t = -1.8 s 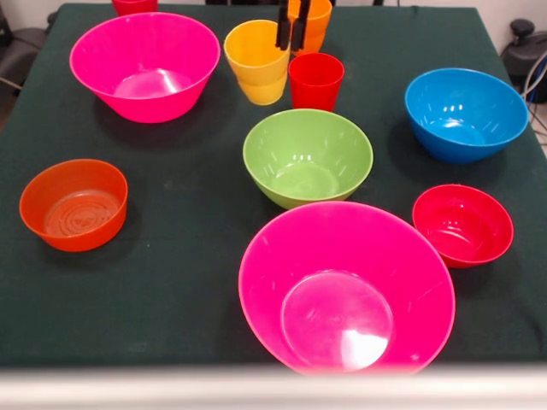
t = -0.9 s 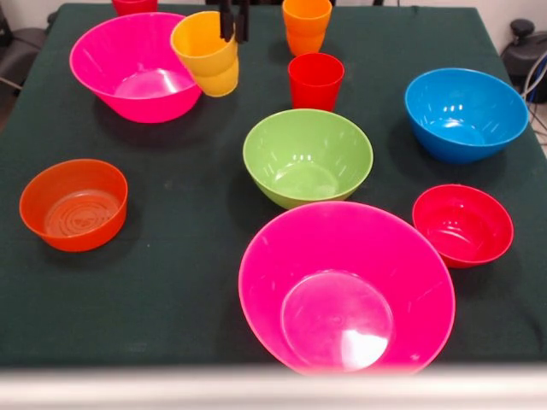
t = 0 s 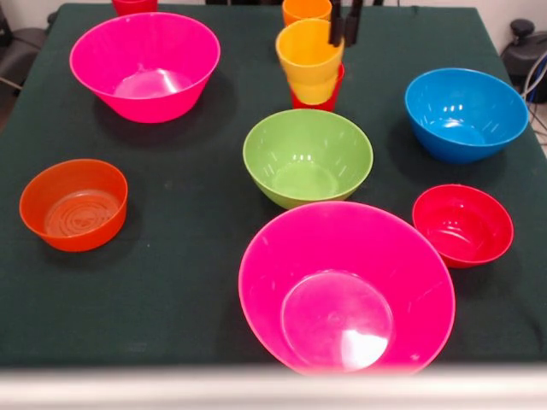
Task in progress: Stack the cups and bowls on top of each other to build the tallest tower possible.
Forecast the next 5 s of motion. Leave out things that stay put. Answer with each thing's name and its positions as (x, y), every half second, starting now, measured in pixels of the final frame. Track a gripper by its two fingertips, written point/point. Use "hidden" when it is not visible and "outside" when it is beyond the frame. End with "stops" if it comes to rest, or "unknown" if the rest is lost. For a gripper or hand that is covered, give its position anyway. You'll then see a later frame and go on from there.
yellow cup: (310, 60) (333, 70) (325, 85) (309, 93) (295, 110) (294, 129) (297, 143) stops
gripper: (353, 45)/(353, 45) (375, 55)/(375, 55) (364, 69)/(364, 69) (344, 76)/(344, 76) (328, 97)/(328, 97) (323, 114)/(323, 114) (332, 126)/(332, 126) (330, 126)/(330, 126) (345, 125)/(314, 125) (347, 122)/(315, 122) (356, 91)/(321, 91)

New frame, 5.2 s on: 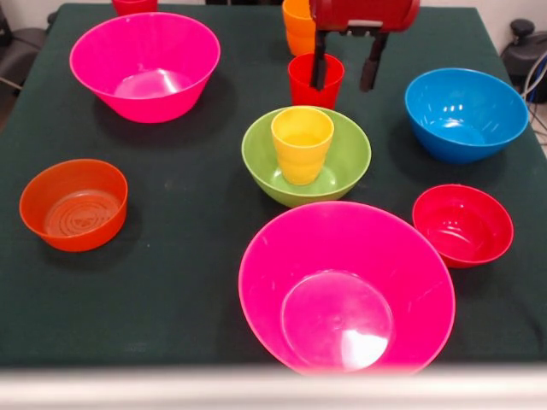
gripper: (366, 92)/(329, 91) (388, 131)/(347, 131) (396, 174)/(354, 174) (418, 196)/(378, 197) (472, 191)/(434, 194) (482, 185)/(445, 188) (442, 168)/(408, 170) (430, 163)/(397, 165) (412, 168)/(382, 170) (409, 176)/(379, 178) (432, 162)/(399, 163)

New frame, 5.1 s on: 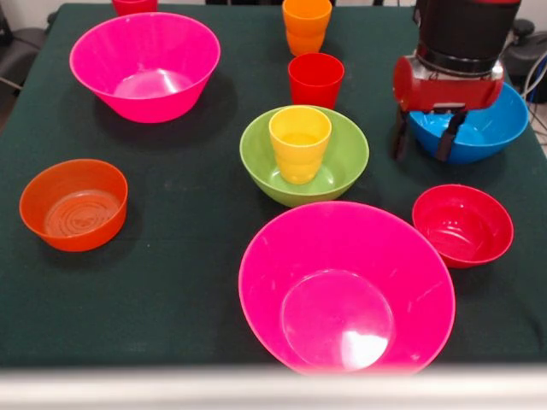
small red bowl: (462, 225) (462, 225) (462, 225) (462, 225) (462, 225) (455, 217) (443, 199) (451, 192) (477, 197) (480, 200) (414, 203)
gripper: (443, 158)/(409, 159) (456, 167)/(420, 167) (443, 180)/(408, 179) (444, 193)/(409, 192) (450, 202)/(416, 201) (422, 205)/(390, 204) (411, 203)/(381, 200) (410, 201)/(406, 201) (433, 198)/(433, 198) (434, 193)/(434, 193) (381, 172)/(381, 172)

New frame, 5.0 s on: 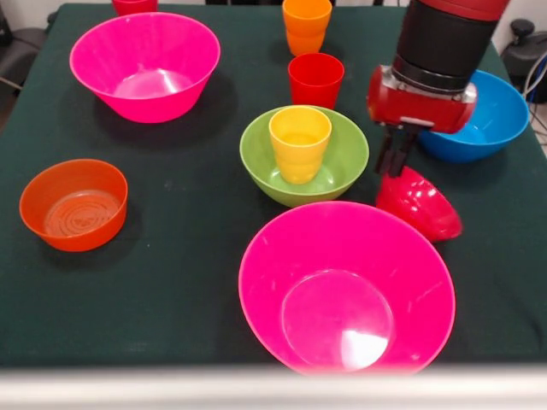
small red bowl: (416, 206) (394, 177) (391, 172) (397, 175) (430, 178) (456, 173) (455, 179) (410, 202) (407, 190) (414, 185) (414, 185)
gripper: (389, 177)/(389, 177) (362, 152)/(362, 152) (367, 151)/(367, 151) (386, 153)/(386, 153) (420, 143)/(420, 143) (444, 139)/(444, 139) (485, 129)/(485, 129) (533, 99)/(533, 99) (537, 105)/(537, 105) outside (543, 156)/(524, 160)

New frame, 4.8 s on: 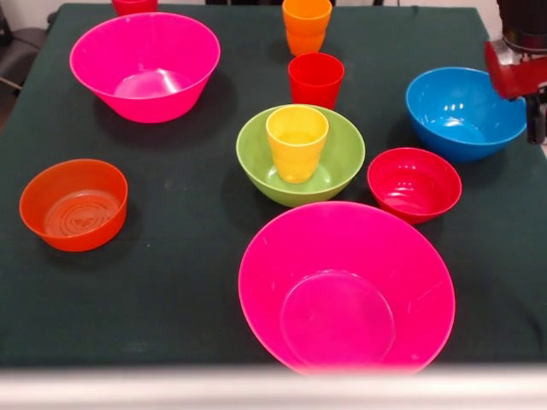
gripper: outside (540, 162)/(499, 169) (480, 165)/(442, 168) (451, 157)/(413, 157) (445, 156)/(408, 156) (447, 163)/(410, 163) (441, 180)/(404, 180) (433, 193)/(399, 194) (467, 194)/(431, 195) (518, 195)/(480, 198) (492, 208)/(455, 210)

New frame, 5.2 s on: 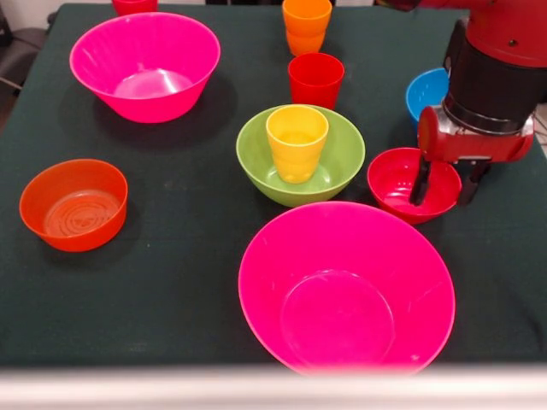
small red bowl: (414, 185) (414, 185) (414, 185) (414, 185) (414, 185) (413, 186) (420, 190) (432, 198) (422, 202) stops
gripper: (459, 204)/(425, 203) (457, 194)/(424, 193) (457, 195)/(423, 193) (458, 198)/(424, 197) (451, 204)/(417, 203) (448, 206)/(414, 204) (458, 202)/(425, 201) (485, 195)/(453, 195) (492, 194)/(461, 194) (487, 194)/(455, 194) (463, 206)/(432, 205)

